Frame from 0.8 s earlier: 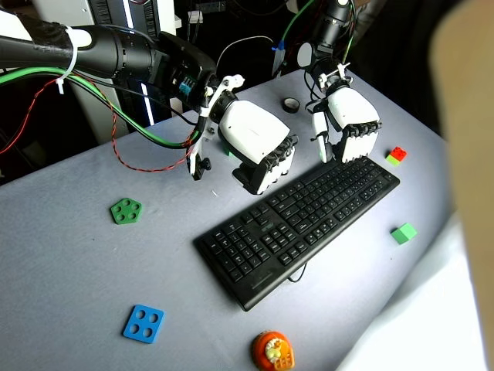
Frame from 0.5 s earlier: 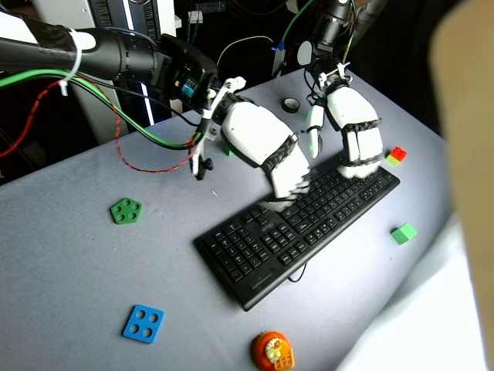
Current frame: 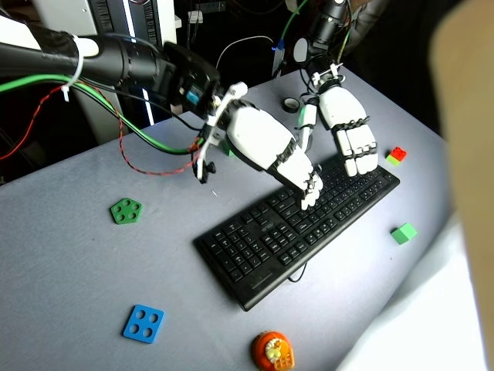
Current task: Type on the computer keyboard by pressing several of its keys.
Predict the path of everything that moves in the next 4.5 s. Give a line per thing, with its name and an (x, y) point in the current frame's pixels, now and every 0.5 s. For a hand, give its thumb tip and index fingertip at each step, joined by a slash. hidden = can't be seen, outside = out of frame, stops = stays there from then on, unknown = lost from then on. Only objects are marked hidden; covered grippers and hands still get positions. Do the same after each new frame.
left white robot hand: (287, 165)/(318, 191) (289, 170)/(318, 194) (291, 174)/(317, 197) (293, 177)/(317, 199) (294, 177)/(316, 200) (294, 177)/(316, 201) (298, 172)/(325, 197) (287, 172)/(316, 206) (273, 165)/(299, 209) (269, 155)/(293, 206)
right white robot hand: (303, 151)/(352, 174) (303, 154)/(348, 179) (303, 156)/(344, 184) (304, 157)/(342, 186) (306, 157)/(342, 186) (307, 158)/(342, 187) (313, 159)/(351, 191) (316, 169)/(355, 196) (320, 177)/(362, 197) (326, 179)/(370, 196)

